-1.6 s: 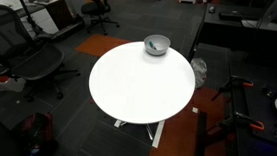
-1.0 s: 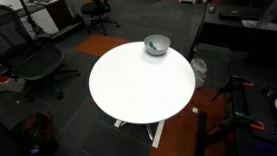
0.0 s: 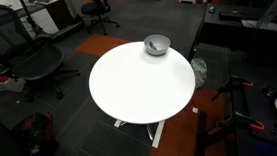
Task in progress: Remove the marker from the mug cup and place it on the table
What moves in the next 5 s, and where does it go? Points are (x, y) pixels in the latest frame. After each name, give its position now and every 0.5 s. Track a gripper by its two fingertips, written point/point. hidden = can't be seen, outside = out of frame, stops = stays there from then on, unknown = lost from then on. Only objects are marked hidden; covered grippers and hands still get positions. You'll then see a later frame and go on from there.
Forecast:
gripper: outside outside outside/(174, 2) (177, 11)/(163, 16) (171, 20)/(158, 25) (170, 21)/(158, 26) (170, 24)/(157, 28) (167, 28)/(154, 31) (166, 31)/(153, 34) (164, 34)/(152, 38) (163, 37)/(151, 41)

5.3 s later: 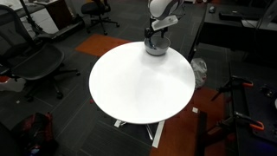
teal and black marker: (154, 47) (154, 47) (154, 47) (154, 47) (154, 47) (156, 47) (157, 44) (158, 41) (159, 46) (156, 56) (153, 62)
gripper: (162, 37)/(150, 42) (161, 38)/(150, 42) (160, 39)/(149, 44) (160, 40)/(150, 46) (157, 43)/(151, 46) (156, 45)/(154, 47) (156, 41)/(154, 42) (158, 37)/(155, 38) (157, 39)/(155, 40) (152, 53)/(150, 55) (148, 60)/(146, 62)

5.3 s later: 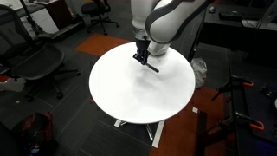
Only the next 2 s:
teal and black marker: (150, 67) (147, 68) (145, 69) (146, 68) (144, 70)
gripper: (145, 62)/(143, 64) (142, 63)/(140, 65) (143, 59)/(136, 65) (145, 55)/(135, 64) (149, 50)/(139, 60)

